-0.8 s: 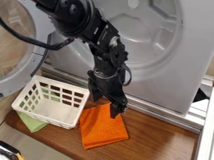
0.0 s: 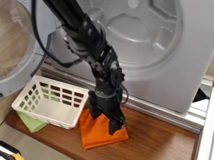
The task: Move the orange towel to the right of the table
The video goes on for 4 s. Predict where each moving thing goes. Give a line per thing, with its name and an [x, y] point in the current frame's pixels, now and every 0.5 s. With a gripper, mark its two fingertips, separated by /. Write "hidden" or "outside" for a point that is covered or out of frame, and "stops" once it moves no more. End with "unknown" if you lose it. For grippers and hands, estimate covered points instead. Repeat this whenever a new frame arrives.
orange towel: [102, 126] [102, 126] [104, 126] [111, 129] [125, 133] [142, 139] [148, 141] stops
black robot gripper: [94, 119]/[111, 135] [99, 126]/[116, 142] [102, 129]/[118, 144] [110, 131]/[126, 148] [126, 135]/[141, 155] [144, 140]/[159, 159] [150, 143]/[165, 159] [153, 136]/[167, 157] [160, 125]/[174, 151]

